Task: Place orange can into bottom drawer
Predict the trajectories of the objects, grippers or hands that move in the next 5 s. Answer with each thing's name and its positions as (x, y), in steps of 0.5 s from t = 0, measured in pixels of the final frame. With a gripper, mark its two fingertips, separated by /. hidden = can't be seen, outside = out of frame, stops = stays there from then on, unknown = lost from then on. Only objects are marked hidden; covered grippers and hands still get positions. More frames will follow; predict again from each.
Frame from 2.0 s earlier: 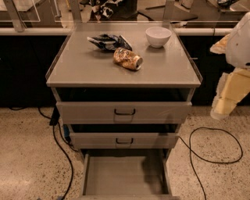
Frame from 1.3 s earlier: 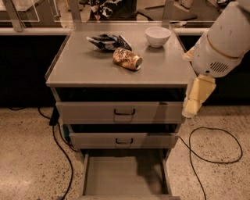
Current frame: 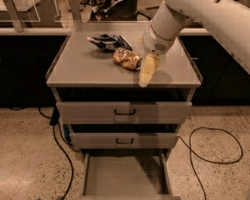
orange can: (128, 59) (128, 59) (128, 59) (128, 59) (128, 59) (129, 59) (130, 59) (130, 58) (130, 58) (130, 52) (132, 41)
gripper: (143, 85)/(140, 41) (140, 85)/(137, 41) (137, 84)/(134, 41) (131, 79)/(127, 42) (128, 75)/(126, 43) (127, 69)/(128, 47) (127, 62)/(129, 52) (127, 62)/(129, 52) (127, 62)/(129, 52) (127, 56)/(129, 46) (130, 45)/(131, 34)

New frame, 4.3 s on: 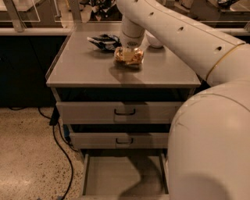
orange can: (129, 56) (132, 45) (139, 37) (150, 34) (159, 35) (163, 38) (167, 41) (171, 44) (169, 50) (160, 60) (138, 39)
gripper: (127, 60)/(129, 50) (129, 49)/(130, 38) (137, 42)/(137, 31) (147, 39)/(146, 27) (156, 40)/(154, 28) (160, 45)/(157, 30) (164, 47)/(160, 31) (167, 50)/(163, 33) (165, 55)/(160, 38) (161, 61)/(157, 49) (148, 70)/(146, 63)

